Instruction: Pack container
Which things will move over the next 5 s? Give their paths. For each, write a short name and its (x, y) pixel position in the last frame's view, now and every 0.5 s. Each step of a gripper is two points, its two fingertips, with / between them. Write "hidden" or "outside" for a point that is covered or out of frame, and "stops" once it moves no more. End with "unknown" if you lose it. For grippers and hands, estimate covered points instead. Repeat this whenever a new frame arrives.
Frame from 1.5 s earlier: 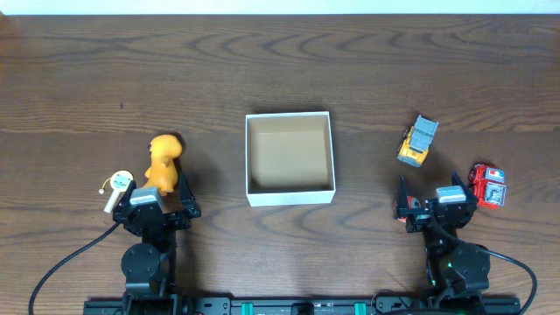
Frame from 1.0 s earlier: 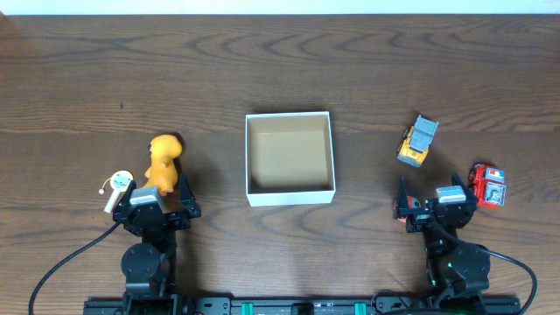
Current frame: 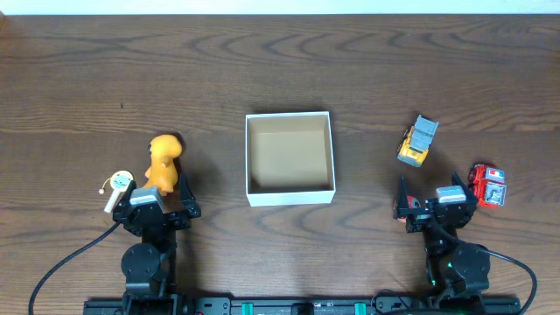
yellow and grey toy dump truck: (417, 141) (417, 141) (417, 141) (417, 141) (417, 141) (417, 141) (417, 141) (417, 134) (397, 113) (339, 86) (316, 75)
robot's left gripper: (135, 183)/(181, 175) (135, 181)/(181, 173) (131, 169)/(180, 159) (127, 144)/(178, 132) (129, 144)/(180, 133) (129, 148)/(180, 137) (129, 149)/(180, 137) (129, 149)/(180, 137) (129, 151)/(180, 140) stops
robot's right gripper: (401, 178)/(450, 173) (393, 180)/(440, 174) (396, 165)/(445, 160) (405, 121)/(455, 129) (407, 122)/(450, 136) (400, 133)/(440, 145) (406, 138)/(430, 146) (408, 137)/(429, 144) (382, 95)/(404, 97) (323, 109)/(323, 109) (310, 105)/(347, 89)

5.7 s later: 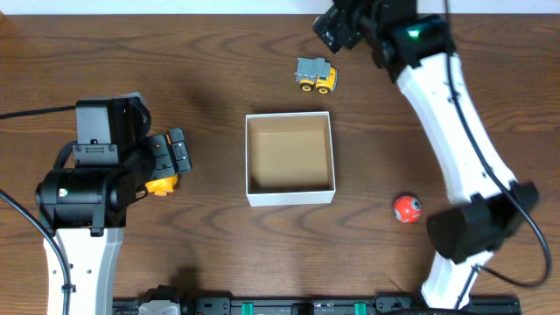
yellow and grey toy dump truck: (316, 75) (316, 75) (316, 75) (316, 75) (315, 76) (312, 77) (311, 75) (318, 66) (338, 46) (323, 94) (293, 139)
robot's right gripper: (318, 26)/outside (314, 74)/(334, 40) (309, 83)/(328, 50) (307, 91)/(325, 60) (310, 91)/(325, 66) (310, 87)/(322, 70) (310, 87)/(322, 70) (314, 77)/(328, 63) (336, 55)/(359, 48) (313, 107)/(340, 106) (278, 138)/(305, 136)

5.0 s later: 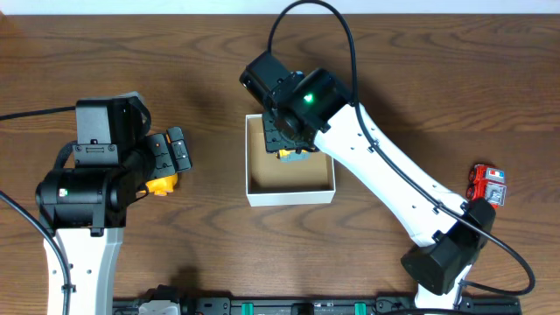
yellow and grey toy dump truck: (293, 139) (298, 151) (309, 148) (312, 151) (312, 152) (312, 154) (312, 154) (312, 154) (313, 152) (315, 150) (317, 148)
robot's right gripper: (278, 138)/(305, 136) (285, 154)/(309, 154) (300, 149)/(323, 151) (301, 153)/(324, 154) (299, 151)/(327, 152) (302, 124)/(310, 124) (289, 149)/(289, 149) (297, 150)/(297, 150) (302, 147)/(303, 147) (300, 143)/(302, 142) (291, 149)/(304, 145)

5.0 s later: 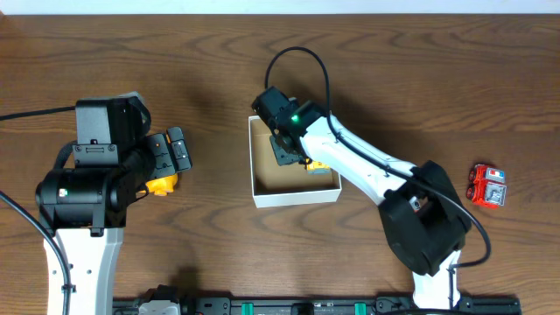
red toy fire truck: (487, 186) (487, 186) (487, 186) (487, 186) (487, 186) (487, 186) (486, 185) (485, 184) (483, 184) (435, 149) (352, 113)
robot's right gripper: (291, 149)/(304, 145) (408, 92)/(460, 109) (482, 137)/(524, 169) (484, 163)/(524, 193) (471, 173)/(509, 199) (466, 174)/(505, 196) (472, 182)/(493, 193) (473, 182)/(493, 192) (473, 181)/(493, 193) (435, 148)/(458, 154) (325, 119)/(349, 113)

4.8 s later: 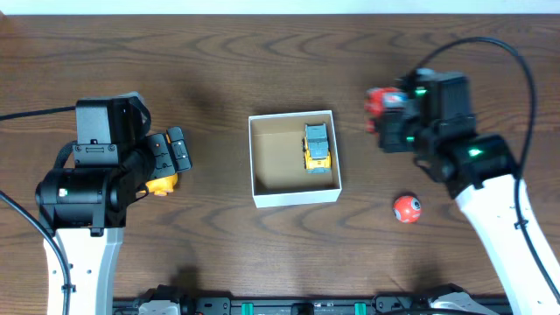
red toy fire truck: (386, 108) (300, 119) hidden hidden hidden hidden hidden (291, 154) (291, 154) hidden hidden
robot's right gripper: (370, 119)/(394, 118) (293, 135)/(316, 128) (287, 146)/(310, 143) (285, 157)/(306, 155) (279, 152)/(300, 149) (283, 156)/(304, 153) (272, 156)/(312, 151) (274, 144)/(303, 140) (283, 142)/(283, 142) (276, 156)/(276, 156) (278, 158)/(278, 158)

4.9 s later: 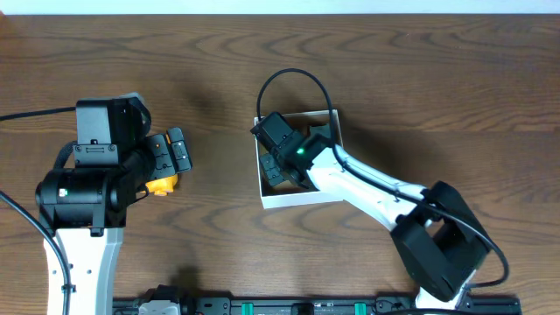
robot's right gripper: (278, 163)/(278, 163) (280, 137)/(283, 136) (272, 147)/(274, 146) (275, 145)/(285, 140) (264, 152)/(281, 141) (263, 150)/(268, 147) (265, 143)/(265, 143) (322, 91)/(366, 83) (406, 135)/(452, 158) (382, 189)/(421, 213) (379, 192)/(415, 216)

